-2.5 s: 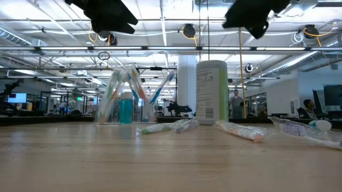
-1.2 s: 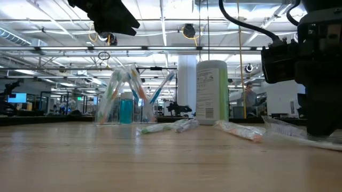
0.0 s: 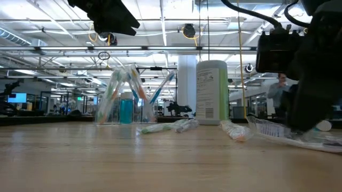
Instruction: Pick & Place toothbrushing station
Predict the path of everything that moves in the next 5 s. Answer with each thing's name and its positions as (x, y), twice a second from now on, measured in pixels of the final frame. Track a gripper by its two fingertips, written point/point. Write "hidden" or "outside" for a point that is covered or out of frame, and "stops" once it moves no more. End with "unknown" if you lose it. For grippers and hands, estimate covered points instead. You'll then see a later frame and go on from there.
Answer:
wrapped purple toothbrush: (305, 139) (305, 139) (303, 138) (302, 117) (275, 55) (241, 24) (214, 26) (188, 29) (182, 31) (183, 33) (178, 42)
robot's left gripper: (137, 33)/(140, 26) (136, 34)/(140, 26) (135, 35)/(139, 28) (134, 38)/(137, 30) (132, 39)/(135, 31) (132, 38)/(135, 30) (128, 27)/(131, 19) (143, 21)/(145, 17) (177, 20)/(181, 13) (180, 21)/(180, 19) (178, 29)/(178, 28)
robot's right gripper: (293, 126)/(288, 138) (277, 132)/(269, 142) (292, 146)/(278, 147) (286, 134)/(283, 135) (237, 17)/(236, 19) outside outside (179, 3)/(179, 4) (179, 4)/(179, 5) (178, 6)/(178, 7) (175, 13)/(176, 15)

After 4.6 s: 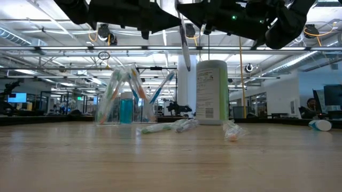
wrapped purple toothbrush: (183, 34) (176, 44) (150, 26) (146, 51) (143, 76) (141, 92) stops
robot's left gripper: (180, 21)/(180, 21) (175, 31)/(175, 31) (149, 18)/(149, 18) (152, 54)/(152, 54) (143, 79)/(143, 79) (140, 83)/(141, 83) (138, 83)/(142, 83) (141, 74)/(147, 75) (149, 54)/(155, 51) (147, 49)/(152, 44) (147, 50)/(152, 46)
robot's right gripper: (177, 7)/(178, 8) (175, 13)/(176, 16) (176, 36)/(179, 41) (176, 40)/(178, 47) (177, 49)/(179, 54) (177, 49)/(179, 54) (177, 49)/(179, 54) (178, 48)/(179, 54) (179, 53)/(180, 59) (197, 69)/(195, 73) (290, 83)/(276, 85)

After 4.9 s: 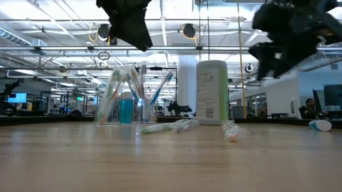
small blue mouthwash bottle: (320, 125) (320, 125) (320, 125) (320, 125) (324, 125) (310, 125) (301, 124) (301, 124) (301, 124) (298, 124) (292, 124)
robot's right gripper: (268, 74)/(256, 77) (316, 98)/(299, 100) outside/(326, 109) outside/(322, 113) (338, 126)/(321, 120) (327, 128)/(322, 126) (306, 116)/(303, 114) (292, 96)/(299, 93) (294, 110)/(307, 108) (289, 117)/(301, 117) (284, 119)/(295, 119)

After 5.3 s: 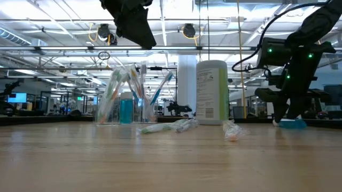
small blue mouthwash bottle: (290, 124) (289, 124) (285, 122) (260, 101) (227, 66) (199, 49) (185, 49) (183, 49) (183, 50) (175, 54) (150, 64)
robot's left gripper: (152, 49)/(155, 45) (151, 49)/(155, 46) (151, 49)/(155, 45) (151, 49)/(156, 45) (154, 47)/(160, 41) (166, 35)/(172, 25) (168, 43)/(176, 33) (171, 44)/(179, 33) (173, 45)/(179, 38) (172, 46)/(176, 41) (142, 51)/(146, 49)
robot's right gripper: (282, 121)/(291, 121) (283, 129)/(297, 128) (275, 125)/(284, 125) (251, 106)/(258, 107) (218, 58)/(222, 62) (187, 44)/(191, 45) (172, 44)/(176, 43) (172, 46)/(176, 45) (172, 47)/(177, 45) (172, 49)/(177, 46) (177, 58)/(183, 53)

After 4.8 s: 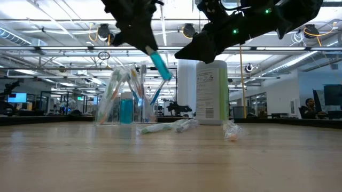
wrapped purple toothbrush: (143, 92) (143, 92) (143, 92) (144, 92) (146, 92) (149, 92) stops
small blue mouthwash bottle: (158, 62) (134, 68) (133, 73) (133, 84) (134, 88) (137, 93) (140, 98) (141, 108) stops
clear toothbrush organizer: (126, 110) (126, 110) (126, 110) (127, 110) (129, 110) (131, 110) stops
robot's left gripper: (155, 54)/(159, 51) (132, 59)/(136, 57) (130, 63)/(135, 62) (130, 77)/(136, 77) (129, 80)/(136, 79) (133, 88)/(139, 87) (139, 88)/(143, 89) (138, 87)/(143, 88) (141, 68)/(148, 65) (147, 66)/(155, 61) (163, 96)/(173, 95)
robot's right gripper: (176, 57)/(183, 52) (177, 59)/(183, 53) (177, 58)/(183, 53) (177, 58)/(183, 53) (177, 58)/(183, 53) (177, 58)/(183, 53) (177, 58)/(183, 53) (177, 58)/(183, 53) (177, 59)/(183, 54) (180, 67)/(185, 60) (196, 82)/(198, 78)

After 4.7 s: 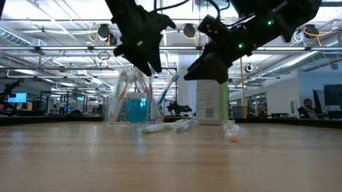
wrapped green toothbrush: (162, 127) (162, 127) (162, 127) (152, 124) (136, 78) (126, 73) (116, 69) (106, 64) (113, 76) (118, 88) (119, 98)
robot's left gripper: (150, 74)/(159, 71) (171, 108)/(182, 108) (169, 124)/(179, 125) (173, 126)/(173, 126) (161, 81)/(162, 81) (137, 16)/(137, 16) (118, 16)/(118, 16) (108, 51)/(108, 51) (113, 64)/(113, 64) (123, 72)/(123, 72) (130, 84)/(131, 84)
robot's right gripper: (185, 77)/(189, 70) (202, 75)/(206, 76) (205, 75)/(209, 76) (205, 75)/(209, 75) (204, 74)/(208, 75) (203, 73)/(207, 74) (203, 73)/(207, 73) (202, 72)/(206, 72) (197, 68)/(202, 69) (196, 68)/(201, 68) (195, 66)/(200, 66)

